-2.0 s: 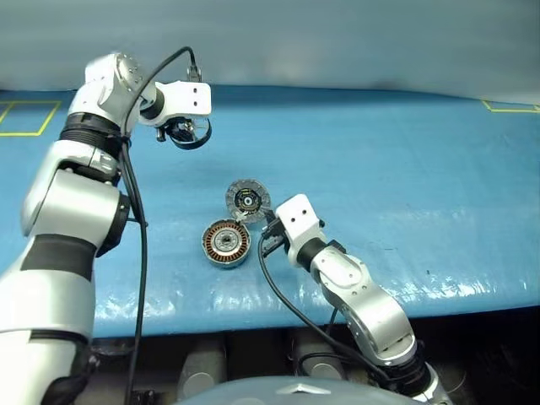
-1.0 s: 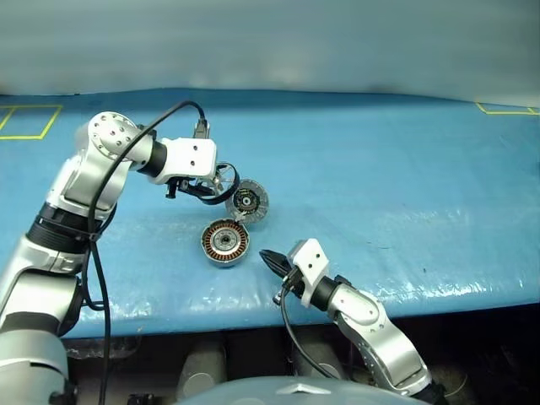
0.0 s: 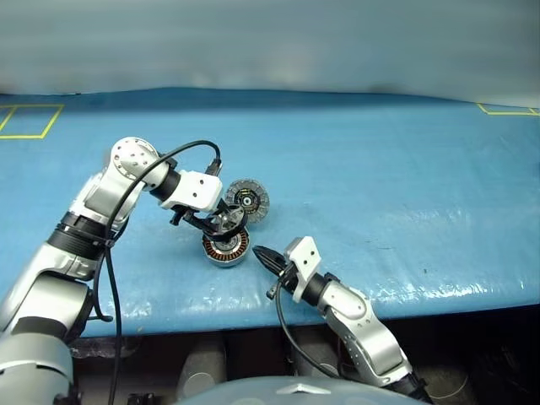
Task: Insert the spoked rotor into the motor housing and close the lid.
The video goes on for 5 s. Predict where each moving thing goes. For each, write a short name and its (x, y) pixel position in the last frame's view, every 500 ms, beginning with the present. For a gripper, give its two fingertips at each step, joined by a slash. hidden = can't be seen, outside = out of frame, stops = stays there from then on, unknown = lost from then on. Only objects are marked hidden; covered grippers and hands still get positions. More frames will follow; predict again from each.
spoked rotor: (225, 223) (221, 231) (222, 234) (222, 234) (221, 235) (220, 235) (220, 235) (220, 236) (217, 238) (218, 240) (218, 242)
left gripper: (215, 232)/(229, 213) (211, 240)/(226, 221) (212, 242)/(227, 224) (212, 242)/(227, 224) (211, 243)/(227, 225) (211, 244)/(226, 226) (211, 244)/(226, 226) (210, 244)/(226, 226) (208, 246)/(224, 228) (210, 248)/(226, 226) (213, 250)/(228, 225)

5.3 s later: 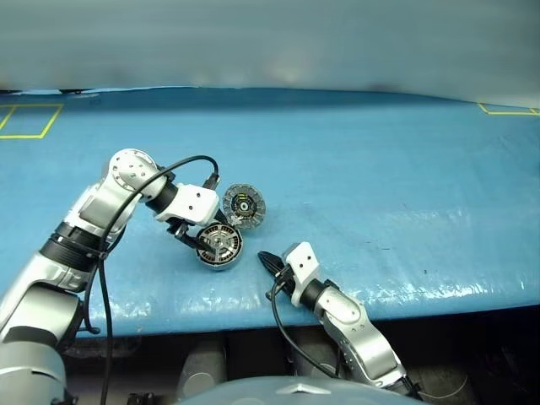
spoked rotor: (219, 243) (219, 244) (220, 243) (217, 244) (217, 246) (228, 251) (232, 260) stops
round motor housing with copper coils: (219, 246) (219, 246) (220, 246) (217, 246) (217, 249) (228, 253) (232, 262) stops
round grey motor lid: (244, 206) (244, 206) (245, 206) (242, 206) (242, 208) (249, 209) (239, 213) (236, 212) (234, 212) (233, 212) (231, 215)
left gripper: (214, 251)/(229, 224) (224, 230)/(229, 222) (224, 228)/(222, 225) (212, 231)/(208, 229) (209, 231)/(206, 228) (230, 235)/(227, 233) (229, 251)/(226, 248) (242, 282)/(239, 279) (251, 304)/(248, 302) (239, 306)/(236, 305) (214, 300)/(210, 298)
right gripper: (257, 254)/(259, 251) (257, 249)/(258, 246) (251, 241)/(253, 237) (236, 235)/(239, 232) (229, 234)/(232, 230) (230, 224)/(233, 220) (236, 226)/(239, 223) (264, 197)/(267, 194) (269, 179)/(271, 176) (245, 184)/(247, 181) (232, 198)/(234, 195)

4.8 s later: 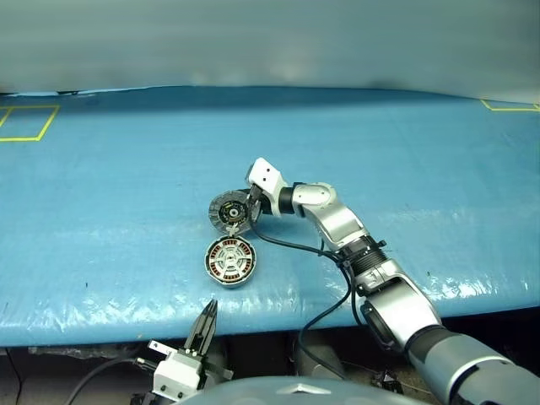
round grey motor lid: (233, 212) (229, 227) (227, 255) stops
left gripper: (218, 301)/(214, 300) (215, 300)/(211, 299) (205, 300)/(202, 298) (214, 301)/(211, 299) (216, 288)/(213, 286) (192, 219)/(190, 217) (186, 213)/(183, 211) (190, 211)/(187, 209) (194, 208)/(192, 206) (210, 214)/(209, 210) (212, 240)/(210, 236)
right gripper: (236, 193)/(238, 190) (224, 213)/(226, 209) (211, 251)/(213, 246) (213, 246)/(220, 237) (214, 245)/(227, 229) (211, 253)/(238, 224) (215, 265)/(240, 235) (216, 267)/(237, 238) (216, 267)/(235, 240) (212, 265)/(230, 240) (212, 265)/(230, 240)

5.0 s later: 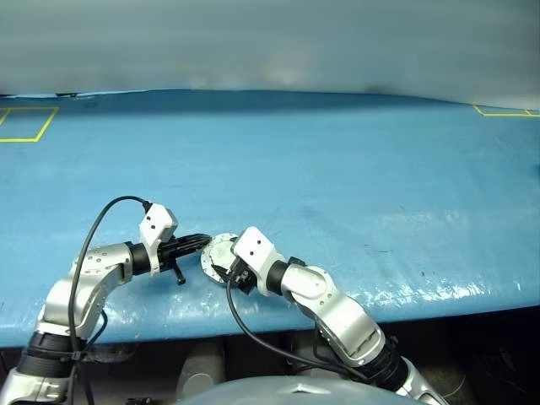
round motor housing with copper coils: (225, 261) (226, 262) (231, 262) (236, 260) (236, 260) (233, 261) (231, 263) (240, 247) (247, 209) (228, 213) (216, 224)
round grey motor lid: (225, 256) (226, 258) (231, 258) (236, 257) (236, 256) (232, 256) (230, 257) (239, 241) (247, 203) (228, 208) (216, 219)
left gripper: (212, 240)/(210, 236) (214, 245)/(212, 241) (216, 250)/(215, 247) (220, 251)/(219, 247) (220, 249)/(219, 246) (218, 248)/(217, 244) (216, 246)/(215, 243) (211, 233)/(210, 233) (212, 206)/(212, 220) (220, 200)/(222, 224) (223, 200)/(224, 224)
right gripper: (212, 265)/(230, 240) (212, 267)/(233, 240) (227, 272)/(252, 244) (250, 265)/(275, 254) (245, 260)/(260, 266) (242, 259)/(250, 271) (243, 258)/(249, 272) (253, 245)/(256, 259) (261, 209)/(262, 222) (243, 212)/(246, 225) (231, 223)/(236, 236)

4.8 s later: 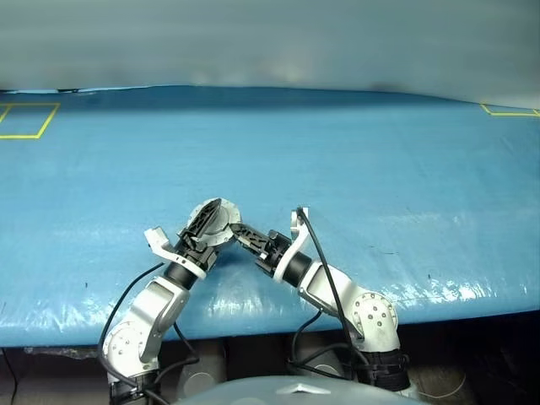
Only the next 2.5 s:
round motor housing with copper coils: (214, 225) (218, 221) (206, 174) (204, 160) (186, 172) (181, 185)
round grey motor lid: (214, 221) (218, 217) (206, 170) (204, 156) (186, 168) (180, 179)
left gripper: (220, 198)/(223, 224) (227, 202)/(226, 223) (213, 159)/(213, 175) (215, 150)/(213, 164) (200, 165)/(195, 179) (198, 208)/(174, 211)
right gripper: (229, 224)/(234, 237) (234, 220)/(240, 234) (256, 263)/(286, 247) (259, 257)/(291, 243) (259, 254)/(292, 241) (270, 237)/(303, 226)

